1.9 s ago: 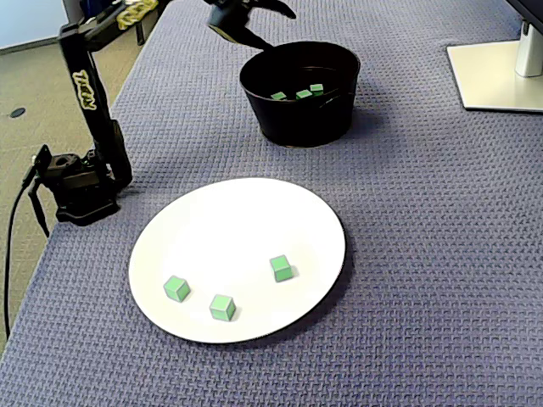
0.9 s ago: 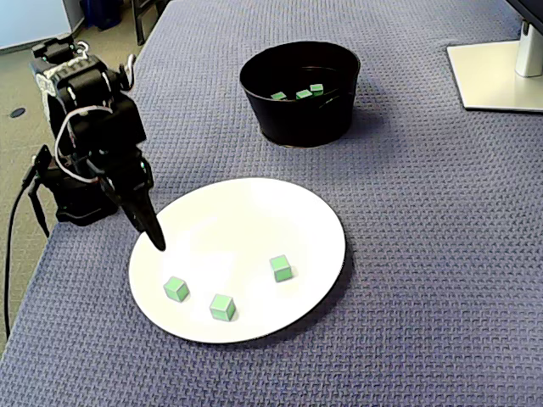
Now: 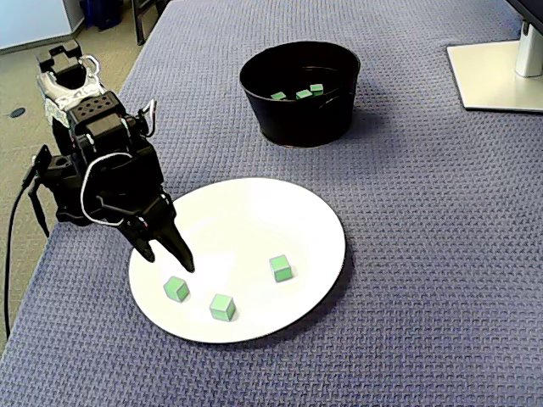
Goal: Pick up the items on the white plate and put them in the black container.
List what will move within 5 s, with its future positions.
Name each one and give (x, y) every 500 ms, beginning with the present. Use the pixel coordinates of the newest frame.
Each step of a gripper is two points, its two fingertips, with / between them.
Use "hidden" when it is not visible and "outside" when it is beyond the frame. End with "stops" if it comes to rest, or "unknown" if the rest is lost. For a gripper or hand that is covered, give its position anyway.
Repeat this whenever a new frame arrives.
small green cube: (176, 289) (176, 289) (176, 289) (177, 277) (181, 215) (194, 158) (243, 119) (292, 79) (293, 88) (294, 97) (294, 97)
gripper: (154, 261)/(177, 275) (150, 273)/(174, 286) (152, 279)/(173, 290) (156, 287)/(168, 294) (158, 289)/(160, 290) (193, 128)/(195, 126) outside (294, 88)/(295, 86) (296, 64)/(312, 44) (201, 131)/(221, 111) (175, 268)/(199, 278)

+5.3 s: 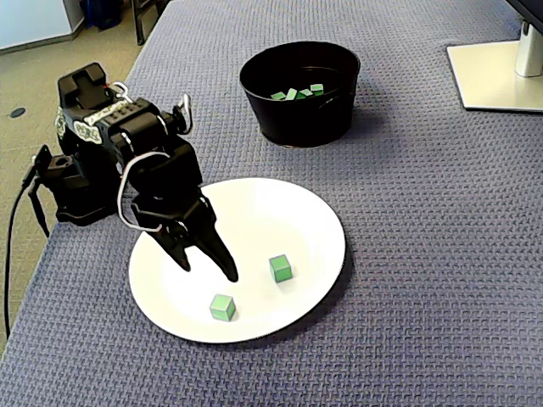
small green cube: (222, 308) (222, 308) (222, 308) (218, 307) (215, 307) hidden hidden hidden (304, 88) (311, 101) (311, 101)
gripper: (188, 272)/(215, 285) (195, 295)/(223, 307) (202, 299)/(224, 309) (205, 304)/(218, 309) (203, 307)/(206, 308) (198, 246)/(201, 246) outside (293, 40)/(294, 37) (298, 96)/(304, 87) (263, 43)/(279, 22) (245, 186)/(277, 171)

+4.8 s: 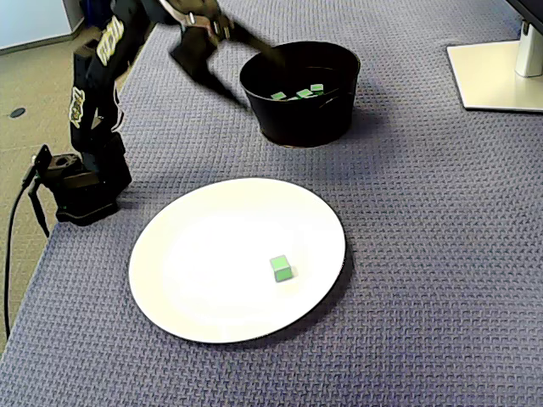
small green cube: (281, 268) (281, 268) (281, 268) (281, 268) (281, 268) (278, 269) (270, 255) (263, 231) hidden (291, 28) hidden
gripper: (248, 122)/(276, 102) (237, 226)/(271, 212) (234, 266)/(267, 254) (259, 262)/(287, 253) (257, 276)/(280, 270) (262, 276)/(277, 272) (262, 277)/(265, 276) (245, 144)/(248, 141) outside (290, 66)/(290, 64) (283, 79)/(288, 58)

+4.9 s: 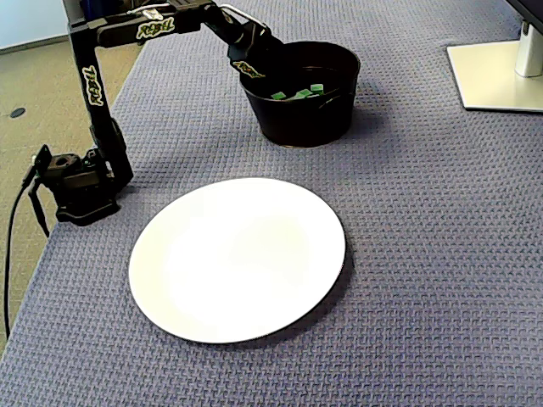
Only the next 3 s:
gripper: (287, 83)/(292, 64) (222, 62)/(222, 53) (174, 143)/(174, 142) (169, 183)/(169, 182) (167, 193)/(168, 190) stops

